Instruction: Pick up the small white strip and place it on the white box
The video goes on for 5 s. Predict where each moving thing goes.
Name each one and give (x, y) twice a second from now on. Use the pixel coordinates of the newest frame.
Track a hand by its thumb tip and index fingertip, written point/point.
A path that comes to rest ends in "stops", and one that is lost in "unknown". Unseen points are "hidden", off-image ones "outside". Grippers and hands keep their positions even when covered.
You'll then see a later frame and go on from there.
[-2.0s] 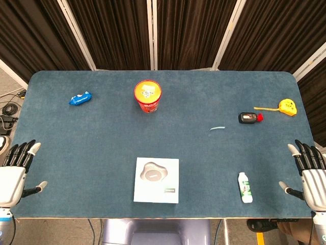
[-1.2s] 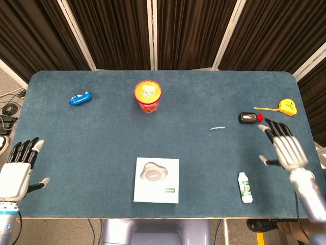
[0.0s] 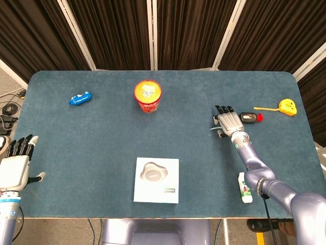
small white strip: (218, 128) (218, 128) (216, 130) (202, 136) (187, 149) (174, 166) (171, 169) hidden (155, 168) stops
left robot hand: (44, 174)/(37, 136) (43, 173)/(36, 136) (43, 173)/(36, 135) (45, 174)/(38, 136) (45, 174)/(38, 136) (46, 174)/(39, 136) (46, 174)/(39, 137) (46, 174)/(39, 137) (47, 174)/(41, 137) (66, 159)/(71, 133) (103, 153)/(117, 144)
right robot hand: (219, 131)/(215, 123) (221, 130)/(219, 126) (220, 131)/(217, 127) (206, 134)/(201, 129) (189, 143)/(182, 139) (176, 158)/(171, 152) (170, 164)/(164, 160) (159, 166)/(152, 162) (163, 160)/(155, 154) (217, 151)/(207, 128) (266, 158)/(261, 122)

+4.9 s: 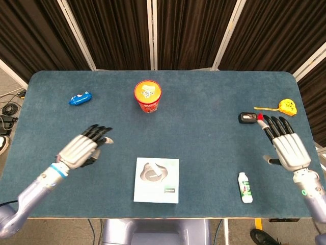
left robot hand: (98, 151)/(112, 142) (139, 164)/(150, 160) (148, 174)/(158, 168) (150, 175)/(159, 170) (151, 176)/(160, 172) (152, 177)/(161, 172) (153, 178)/(162, 174) (153, 178)/(163, 173) (152, 177)/(161, 172) (150, 176)/(159, 172) (149, 177)/(158, 173)
right robot hand: (264, 157)/(258, 121) (275, 169)/(280, 132) (275, 169)/(279, 132) (275, 169)/(280, 132) (276, 168)/(281, 131) (277, 168)/(283, 130) (278, 167)/(285, 130) (280, 167)/(286, 129) (281, 166)/(288, 128) stops

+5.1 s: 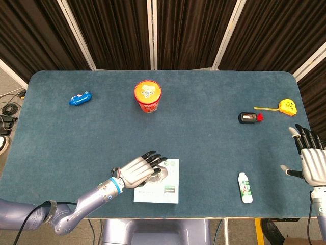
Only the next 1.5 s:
left robot hand: (149, 177)/(158, 173) (149, 178)/(158, 174) (150, 178)/(159, 174) (146, 165)/(158, 157)

